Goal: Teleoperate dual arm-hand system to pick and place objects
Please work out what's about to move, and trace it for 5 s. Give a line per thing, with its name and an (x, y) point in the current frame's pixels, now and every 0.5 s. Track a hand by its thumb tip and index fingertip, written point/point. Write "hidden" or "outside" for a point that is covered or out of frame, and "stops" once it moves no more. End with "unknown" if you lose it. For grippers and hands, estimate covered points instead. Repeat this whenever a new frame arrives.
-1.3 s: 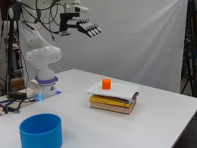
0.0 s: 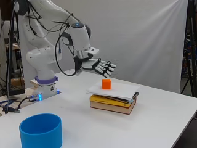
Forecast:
orange cube: (106, 84) (106, 73) (106, 62) (75, 43) (45, 91) (36, 111) (42, 103) (47, 95) (45, 96) (41, 107) (44, 131)
five-fingered robot hand: (107, 66)/(115, 66) (106, 62)/(113, 62) (106, 58)/(111, 57) (75, 39)/(81, 38) (52, 87)/(47, 90) (41, 105)/(36, 111) (47, 97)/(43, 102) (53, 89)/(50, 92) (51, 89)/(48, 93) (47, 92)/(43, 98) (57, 82)/(47, 90)

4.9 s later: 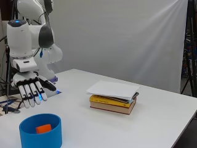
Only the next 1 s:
five-fingered robot hand: (55, 89)/(45, 100) (64, 51)/(53, 51) (93, 5)/(101, 3)

